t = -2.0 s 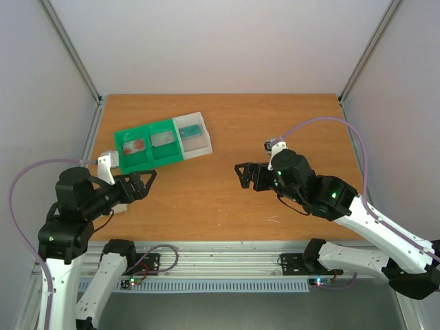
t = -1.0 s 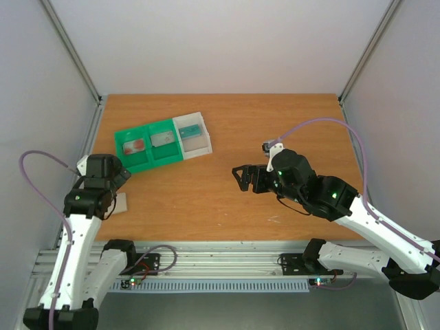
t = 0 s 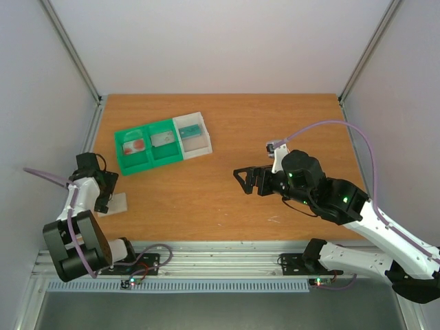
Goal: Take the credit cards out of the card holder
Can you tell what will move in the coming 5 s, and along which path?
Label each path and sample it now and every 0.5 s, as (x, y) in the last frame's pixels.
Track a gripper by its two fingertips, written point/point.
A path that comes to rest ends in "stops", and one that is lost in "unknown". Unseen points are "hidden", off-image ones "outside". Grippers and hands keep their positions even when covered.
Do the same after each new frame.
beige card holder: (112, 205) (112, 205) (112, 205) (112, 205) (112, 205) (112, 204) (117, 204) (131, 207) (142, 211) (153, 215) (157, 213)
robot's left gripper: (105, 206)/(113, 182) (115, 207)/(124, 183) (121, 208)/(131, 184) (98, 205)/(102, 189) (96, 209)/(100, 196) (96, 206)/(101, 194) (102, 204)/(106, 194) (121, 204)/(126, 195) (140, 207)/(145, 198) (133, 211)/(139, 201) (141, 224)/(145, 216)
robot's right gripper: (235, 178)/(258, 164) (239, 178)/(262, 164) (243, 177)/(267, 163) (244, 178)/(268, 163) (242, 177)/(266, 161) (245, 178)/(268, 160) (248, 177)/(272, 159) (248, 179)/(272, 162) (245, 183)/(268, 166) (240, 185)/(262, 169) (237, 185)/(259, 169)

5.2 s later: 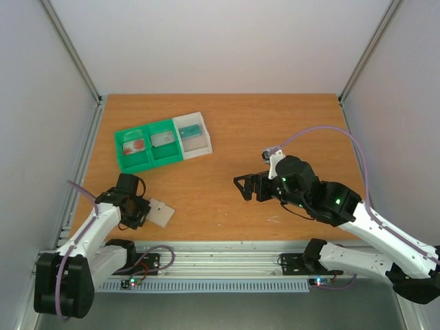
beige card holder: (159, 212) (170, 209) (182, 206) (193, 203) (194, 203) (195, 203) (195, 203) (195, 203) (190, 203) stops
robot's left gripper: (146, 219)/(149, 213) (170, 203)/(174, 197) (186, 192)/(193, 186) (184, 199)/(189, 193) (184, 203)/(189, 198) (185, 203)/(189, 198) (185, 203)/(189, 198) (185, 203)/(189, 198) (180, 204)/(188, 197) stops
robot's right gripper: (236, 186)/(258, 170) (222, 194)/(239, 181) (210, 196)/(217, 192) (202, 200)/(207, 198) (193, 202)/(198, 199) (194, 202)/(198, 198) (197, 199)/(198, 198) (199, 200)/(200, 200) (197, 200)/(198, 199) (192, 198)/(192, 198) (192, 195)/(192, 195)

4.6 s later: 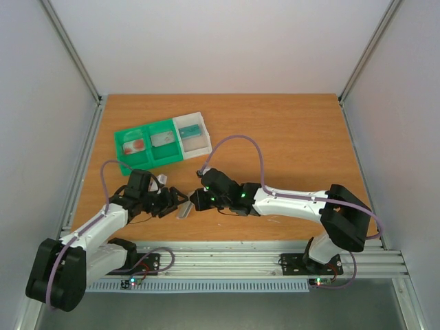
beige card holder: (187, 205) (187, 205) (186, 206) (188, 206) (195, 206) (199, 206) (199, 206) (198, 206) (197, 206) stops
robot's left gripper: (178, 206)/(188, 199) (179, 206)/(189, 199) (179, 207)/(188, 200) (181, 205)/(186, 202) (184, 204)/(184, 204) (175, 204)/(182, 199) (173, 203)/(179, 199) (176, 200)/(181, 196) (180, 201)/(181, 200) (176, 209)/(177, 208) (176, 208)/(177, 208)
robot's right gripper: (192, 198)/(192, 198) (193, 194)/(193, 193) (194, 193)/(195, 192) (199, 193)/(200, 193) (214, 195)/(218, 193) (206, 198)/(210, 196) (195, 205)/(198, 204) (193, 207)/(197, 206) stops

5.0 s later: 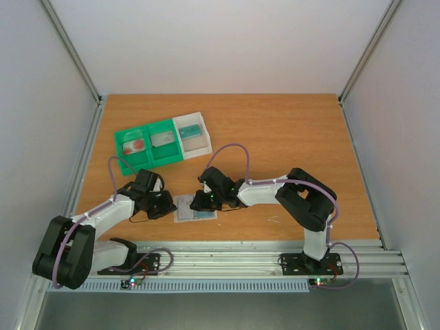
white patterned credit card: (186, 208) (186, 207) (186, 207) (186, 207) (189, 206) (194, 203) (196, 203) (196, 203) (195, 203) (197, 203) (205, 202)
robot's right gripper: (191, 208)/(194, 207) (194, 206)/(197, 205) (193, 207)/(196, 206) (191, 206)/(193, 206) (197, 205)/(197, 205) (202, 202)/(202, 202) (204, 202)/(204, 202) (205, 202)/(205, 202) (201, 202)/(203, 202) (203, 201)/(203, 201) (213, 198)/(213, 198)

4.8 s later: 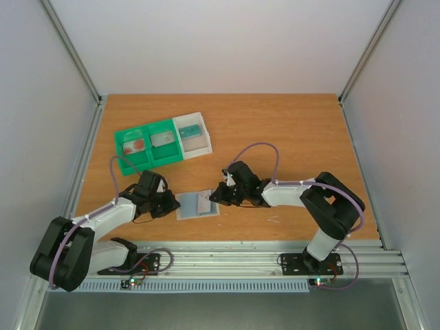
white patterned credit card: (204, 201) (207, 202) (209, 202) (210, 203) (209, 202) (206, 194) (200, 184) (198, 182) (199, 186) (201, 194) (201, 201)
robot's left gripper: (178, 206)/(180, 205) (176, 206)/(183, 203) (180, 206)/(186, 202) (187, 202)/(190, 200) (185, 201)/(188, 198) (180, 193)/(190, 186) (186, 186)/(191, 179) (191, 182)/(191, 181) (193, 183)/(193, 183) (195, 193)/(195, 193) (196, 198)/(196, 198)
robot's right gripper: (211, 198)/(211, 198) (214, 194)/(214, 194) (217, 201)/(217, 201) (217, 201)/(217, 201) (217, 200)/(217, 200) (213, 192)/(213, 192) (208, 181)/(208, 181) (206, 180)/(206, 180) (211, 185)/(214, 184) (219, 191)/(224, 183) (213, 200)/(217, 194)

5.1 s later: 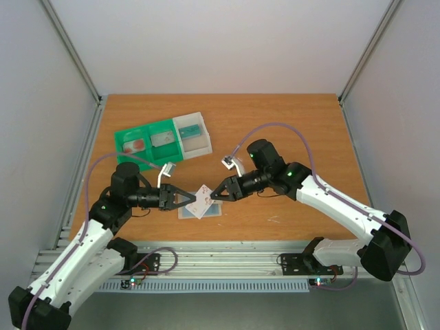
white patterned credit card: (201, 201) (200, 196) (199, 189) (198, 177) (197, 165) (198, 167) (198, 168) (180, 155) (163, 141) (154, 130) (157, 132)
robot's left gripper: (195, 199)/(195, 199) (194, 201)/(195, 200) (180, 188)/(186, 185) (181, 181)/(182, 176) (185, 174)/(185, 171) (187, 173)/(187, 173) (189, 175)/(189, 175) (178, 161)/(178, 161) (158, 144)/(158, 144) (153, 131)/(153, 131) (157, 131)/(157, 131)
robot's right gripper: (213, 199)/(216, 194) (211, 193)/(211, 193) (210, 180)/(210, 180) (211, 165)/(211, 165) (212, 163)/(212, 163) (212, 164)/(212, 164) (215, 175)/(222, 172) (228, 189)/(240, 178) (231, 192)/(243, 181) (231, 191)/(245, 179) (229, 189)/(244, 178)

